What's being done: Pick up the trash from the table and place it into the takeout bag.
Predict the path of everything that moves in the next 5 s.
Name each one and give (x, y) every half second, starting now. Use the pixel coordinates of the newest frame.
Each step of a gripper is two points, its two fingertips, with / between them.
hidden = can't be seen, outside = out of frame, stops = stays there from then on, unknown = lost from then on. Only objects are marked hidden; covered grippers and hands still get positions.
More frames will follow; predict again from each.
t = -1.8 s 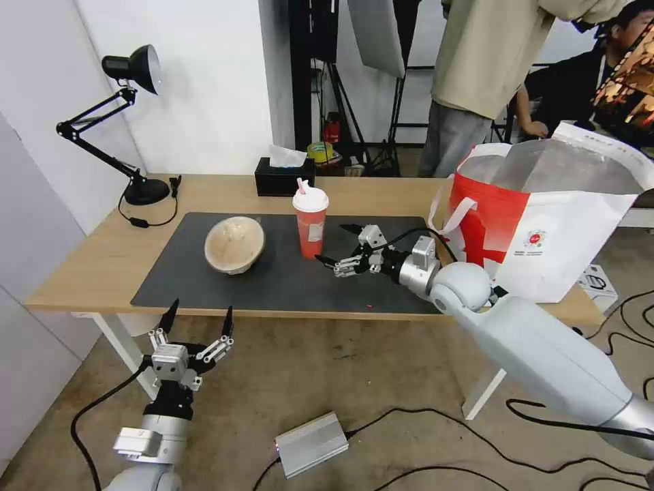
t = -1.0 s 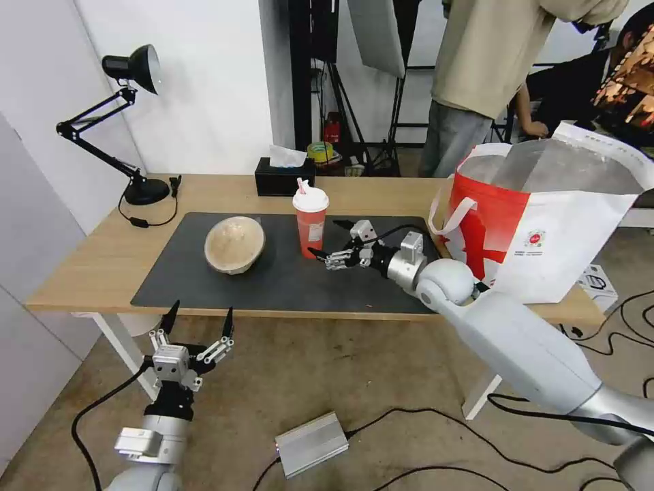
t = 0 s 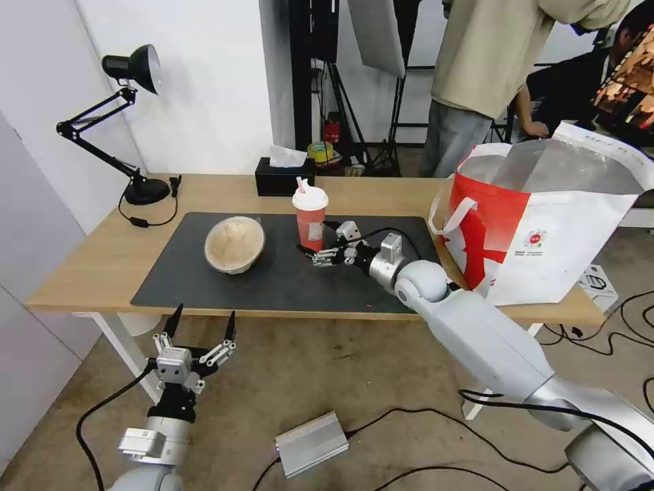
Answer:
robot's right gripper: (326, 223)/(300, 246) (332, 220)/(306, 241) (332, 220)/(306, 240) (324, 223)/(298, 243) (323, 223)/(297, 242) (323, 222)/(296, 241) (320, 222)/(297, 237) (312, 227)/(305, 232) (309, 229)/(308, 230) (311, 229)/(310, 230) (315, 218)/(314, 219)

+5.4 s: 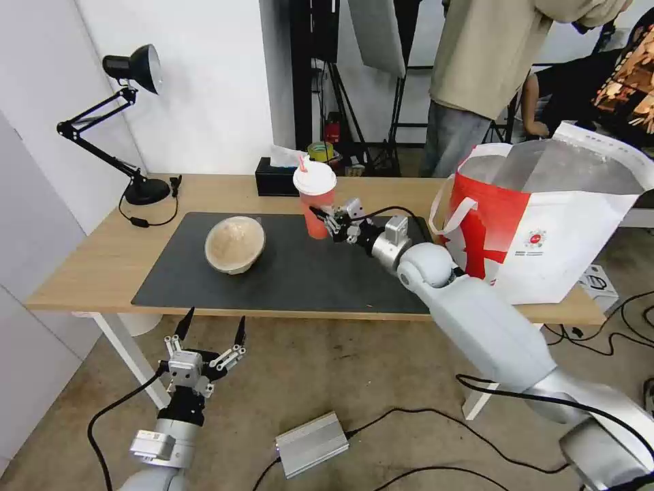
red cup with white lid: (316, 197) (332, 170) (367, 133) (407, 102) (459, 78) (511, 57) (543, 73) (564, 101) (571, 117) (569, 128) (551, 130)
robot's left gripper: (193, 311)/(245, 319) (202, 309)/(254, 317) (202, 312)/(252, 320) (206, 309)/(257, 319) (196, 304)/(250, 316) (198, 299)/(253, 313) (199, 298)/(254, 312) (204, 296)/(259, 312) stops
robot's right gripper: (314, 205)/(312, 206) (330, 181)/(328, 182) (360, 150)/(358, 152) (398, 122)/(396, 123) (446, 99)/(444, 101) (494, 78)/(492, 80) (533, 92)/(531, 94) (562, 120)/(561, 122) (579, 132)/(577, 134) (569, 143)/(568, 145) (554, 141)/(553, 143)

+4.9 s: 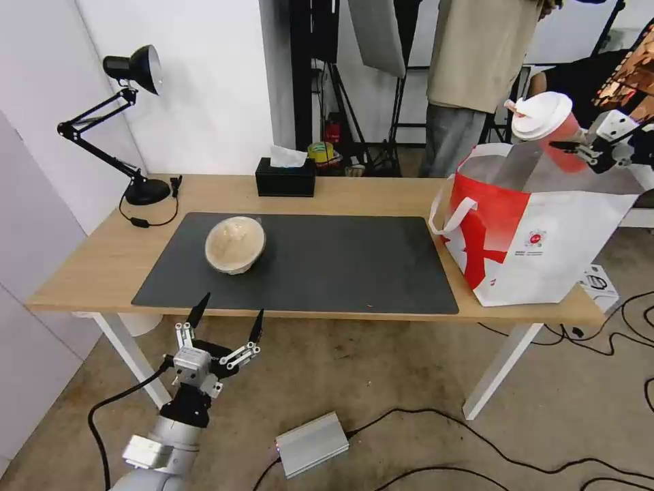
red cup with white lid: (552, 129) (548, 134) (544, 143) (541, 152) (538, 161) (525, 181) hidden hidden hidden hidden hidden
robot's left gripper: (207, 297)/(262, 313) (208, 299)/(263, 315) (210, 302)/(265, 318) (210, 303)/(265, 319) (209, 301)/(264, 317) (208, 300)/(263, 316) (211, 301)/(266, 317) (210, 301)/(265, 317) (207, 299)/(263, 316) (200, 296)/(257, 311) (184, 293)/(244, 307)
robot's right gripper: (555, 141)/(554, 143) (556, 143)/(555, 145) (552, 151)/(551, 152) (547, 159)/(546, 161) (548, 166)/(547, 168) (553, 157)/(540, 182) (562, 141)/(540, 185) (563, 131)/(539, 177) (572, 116)/(540, 166) (566, 76)/(521, 127) (545, 85)/(496, 127)

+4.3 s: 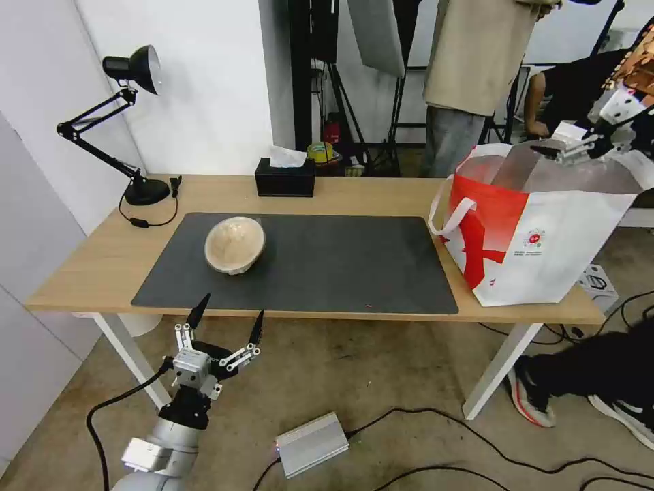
robot's left gripper: (206, 298)/(262, 314) (190, 295)/(248, 309) (181, 293)/(240, 306) (181, 292)/(241, 305) (182, 292)/(243, 305) (180, 292)/(241, 304) (181, 292)/(241, 304) (185, 290)/(245, 302) (184, 289)/(244, 300) (183, 289)/(243, 300) (190, 284)/(248, 297)
robot's right gripper: (572, 91)/(531, 143) (558, 68)/(508, 117) (534, 111)/(484, 147) (528, 148)/(477, 179) (514, 182)/(464, 211) (516, 214)/(463, 240) (503, 244)/(450, 267) (491, 266)/(439, 290) (483, 280)/(431, 304) (476, 284)/(425, 308) (476, 284)/(425, 309)

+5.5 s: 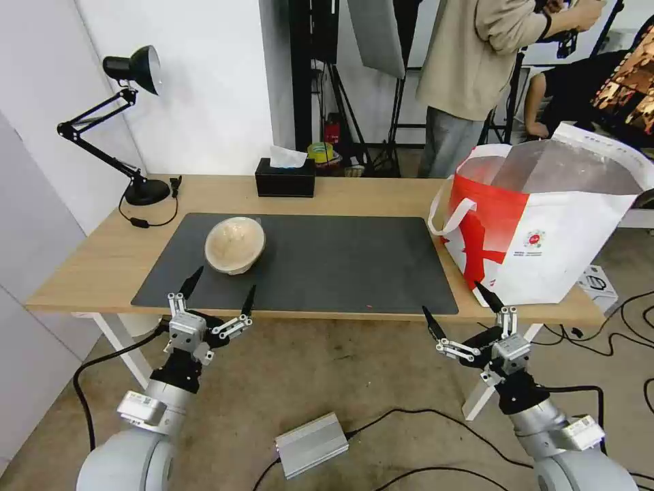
robot's left gripper: (201, 271)/(255, 289) (211, 267)/(258, 291) (210, 248)/(254, 275) (205, 226)/(246, 258) (231, 226)/(265, 263) (244, 233)/(273, 270) (246, 236)/(273, 273) (245, 235)/(270, 271) (241, 237)/(265, 272) (241, 238)/(265, 273) (229, 244)/(252, 279)

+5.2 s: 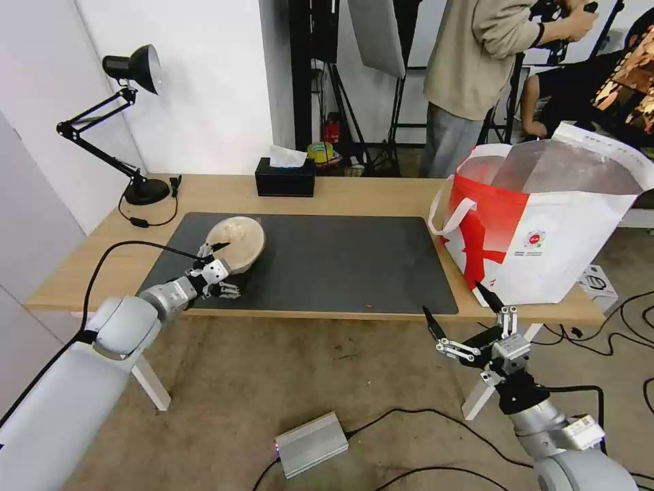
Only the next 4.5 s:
beige paper bowl: (235, 245) (235, 245) (235, 245) (235, 245) (233, 243) (228, 239) (225, 239) (224, 240) (222, 229) (235, 199)
robot's left gripper: (226, 243)/(249, 278) (225, 246)/(248, 280) (220, 243)/(242, 276) (223, 241)/(244, 274) (230, 243)/(245, 266) (237, 251)/(241, 256) (239, 254)/(239, 255) (239, 251)/(239, 252) (236, 242)/(236, 242) (250, 211)/(250, 211)

